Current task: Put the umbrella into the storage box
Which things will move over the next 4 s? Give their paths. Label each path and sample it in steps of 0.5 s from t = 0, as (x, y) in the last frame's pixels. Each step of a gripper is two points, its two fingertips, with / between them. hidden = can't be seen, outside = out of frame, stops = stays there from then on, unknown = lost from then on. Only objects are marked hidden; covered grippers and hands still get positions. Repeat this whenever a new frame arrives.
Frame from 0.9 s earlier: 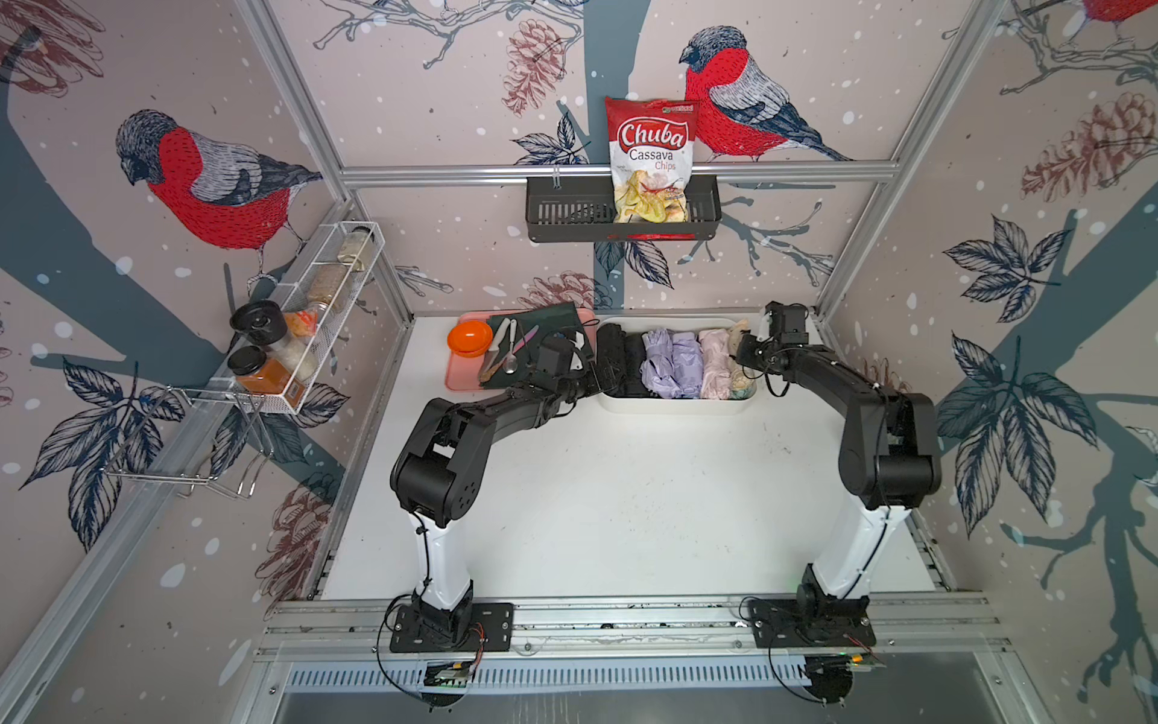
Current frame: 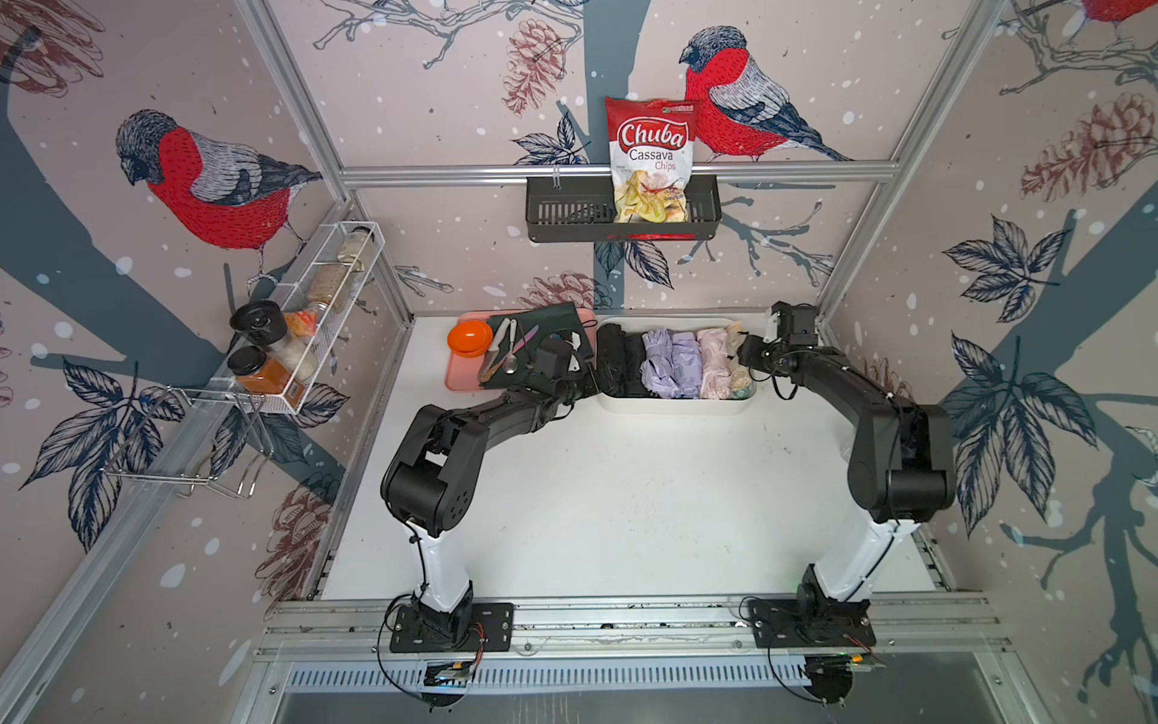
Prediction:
robot's left gripper: (589, 381)/(620, 370) (544, 386)/(579, 376) (467, 406)/(509, 393) (442, 410)/(487, 401) (430, 411)/(476, 402) (454, 412)/(496, 411) stops
robot's right gripper: (738, 351)/(757, 357) (763, 369)/(793, 379) (787, 393)/(832, 414) (782, 404)/(829, 418) (774, 401)/(819, 411) (764, 400)/(808, 408) stops

